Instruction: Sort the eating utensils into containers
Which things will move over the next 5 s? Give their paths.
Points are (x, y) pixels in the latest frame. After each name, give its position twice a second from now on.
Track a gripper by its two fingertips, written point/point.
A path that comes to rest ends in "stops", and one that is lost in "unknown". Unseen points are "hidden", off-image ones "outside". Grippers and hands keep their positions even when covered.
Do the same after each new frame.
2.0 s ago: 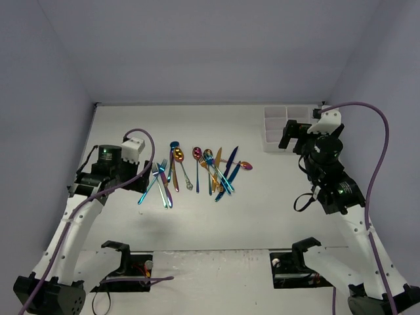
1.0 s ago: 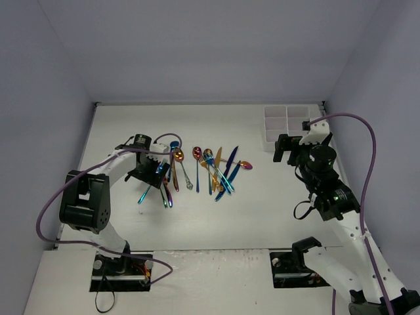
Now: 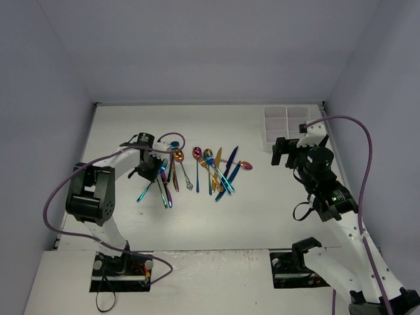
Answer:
blue fork: (152, 180) (167, 153) (203, 150) (209, 150) (216, 149) (254, 127) (293, 105) (313, 98) (310, 107) (309, 110) hidden
robot's left gripper: (154, 181)/(154, 181) (169, 155)/(169, 155) (205, 152)/(205, 152) (210, 153)/(210, 153) (205, 149)/(214, 155) (163, 158)/(186, 163) (134, 173)/(158, 171) (135, 177)/(158, 174) (135, 181)/(158, 177) (137, 186)/(159, 180) (146, 189)/(160, 185)
robot's right gripper: (274, 146)/(300, 144) (252, 135)/(274, 130) (215, 133)/(231, 126) (216, 129)/(221, 127) (222, 127)/(222, 127) (281, 94)/(281, 94) (324, 81)/(324, 81) (325, 86)/(325, 86) (311, 98)/(316, 99) (312, 90)/(333, 94) (291, 101)/(313, 105)

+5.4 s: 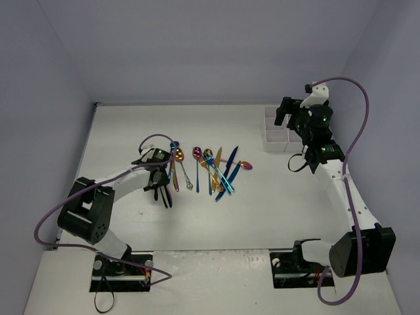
iridescent fork with green handle: (159, 185) (157, 185) (154, 167) (178, 162) (191, 162) (198, 161) (232, 137) (295, 103) (310, 105) (309, 114) (309, 116)
robot's left gripper: (152, 186)/(160, 183) (157, 181)/(157, 181) (154, 163)/(154, 163) (185, 157)/(185, 157) (196, 157)/(196, 157) (198, 158)/(198, 158) (178, 147)/(198, 155) (144, 172)/(166, 170) (143, 175)/(165, 173) (145, 177)/(167, 174) (155, 179)/(176, 175)
robot's right gripper: (279, 110)/(302, 112) (272, 114)/(295, 114) (241, 124)/(261, 118) (202, 138)/(218, 128) (199, 140)/(208, 135) (204, 137)/(204, 137) (239, 117)/(239, 117) (324, 76)/(324, 76) (326, 86)/(326, 86) (314, 88)/(321, 89) (309, 89)/(330, 93)

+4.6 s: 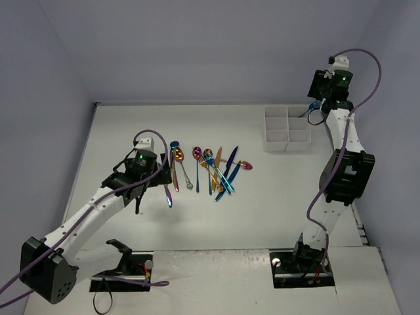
ornate gold fork: (210, 173) (210, 173) (210, 173) (210, 173) (206, 175) (200, 175) (197, 172) (209, 161) (212, 165) (220, 159) (294, 104)
robot's left gripper: (145, 177)/(167, 174) (157, 178)/(178, 174) (190, 172)/(206, 167) (201, 174)/(209, 171) (206, 172)/(206, 172) (199, 174)/(199, 174) (196, 169)/(196, 169) (210, 158)/(210, 158) (214, 162)/(214, 162) (202, 157)/(216, 166) (179, 163)/(201, 168)
robot's right gripper: (312, 88)/(322, 90) (308, 89)/(330, 93) (281, 127)/(301, 131) (281, 143)/(300, 147) (275, 150)/(295, 153) (272, 152)/(292, 154) (255, 148)/(273, 147) (219, 147)/(235, 142) (220, 147)/(223, 146) (230, 141)/(230, 141) (305, 93)/(305, 93)

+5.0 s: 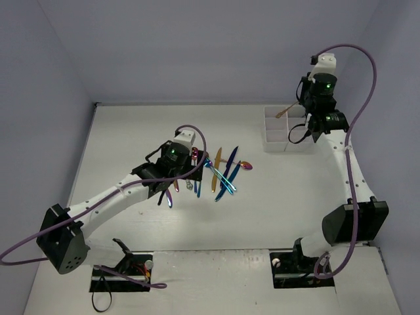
ornate gold fork: (294, 104) (313, 104) (311, 112) stops
robot's left gripper: (178, 164)/(200, 169) (170, 172)/(193, 174) (172, 177)/(194, 177) (186, 178)/(208, 173) (201, 175)/(212, 171) (204, 174)/(213, 171) (206, 173)/(213, 170) (205, 170)/(212, 167) stops
robot's right gripper: (309, 91)/(309, 91) (328, 92)/(328, 92) (316, 93)/(320, 93) (308, 98)/(328, 102) (304, 111)/(326, 119) (291, 132)/(313, 138) (287, 138)/(310, 141) (286, 139)/(308, 143) (279, 143)/(302, 144) (277, 145)/(299, 146) (276, 146)/(299, 147)

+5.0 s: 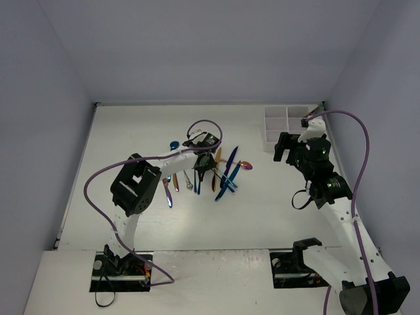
blue fork: (217, 175) (216, 177) (216, 177) (216, 177) (210, 178) (206, 174) (211, 163) (219, 163) (223, 161) (258, 127) (288, 110)
robot's left gripper: (207, 169)/(209, 168) (204, 172)/(210, 169) (203, 169)/(209, 166) (206, 173)/(211, 170) (208, 172)/(208, 172) (205, 162)/(205, 162) (216, 152)/(216, 152) (226, 153)/(226, 153) (227, 153)/(227, 153) (204, 149)/(224, 157) (154, 164)/(177, 164)
robot's right gripper: (276, 146)/(299, 147) (276, 147)/(298, 148) (276, 148)/(298, 148) (275, 149)/(298, 150) (275, 149)/(298, 150) (262, 147)/(283, 145) (238, 138)/(255, 134) (222, 143)/(235, 139) (229, 141)/(229, 141) (257, 118)/(257, 118) (326, 84)/(326, 84)

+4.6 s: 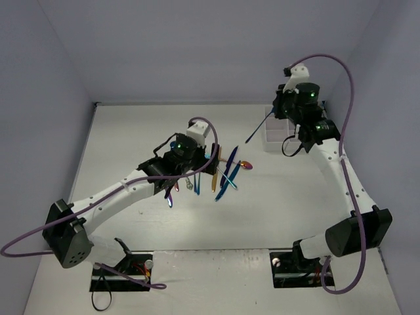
blue fork: (264, 120) (294, 108) (312, 104) (311, 111) stops
iridescent fork with teal handle: (220, 171) (220, 171) (220, 171) (220, 171) (220, 171) (220, 171) (220, 171) (223, 157) (233, 122) (283, 92) (300, 89)
robot's left gripper: (195, 154)/(217, 161) (149, 164)/(172, 163) (143, 166)/(166, 164) (148, 169)/(170, 166) (134, 166)/(158, 165) (123, 172)/(148, 172) (123, 172)/(148, 173) (123, 172)/(148, 173) (121, 172)/(146, 172) (119, 172)/(144, 172) (116, 172)/(142, 171)
robot's right gripper: (274, 103)/(274, 103) (327, 86)/(327, 86) (321, 88)/(322, 88) (297, 88)/(314, 88) (225, 144)/(234, 138) (217, 173)/(222, 169) (220, 175)/(222, 173) (223, 171)/(223, 171) (235, 121)/(235, 121) (293, 84)/(293, 84) (304, 90)/(304, 90)

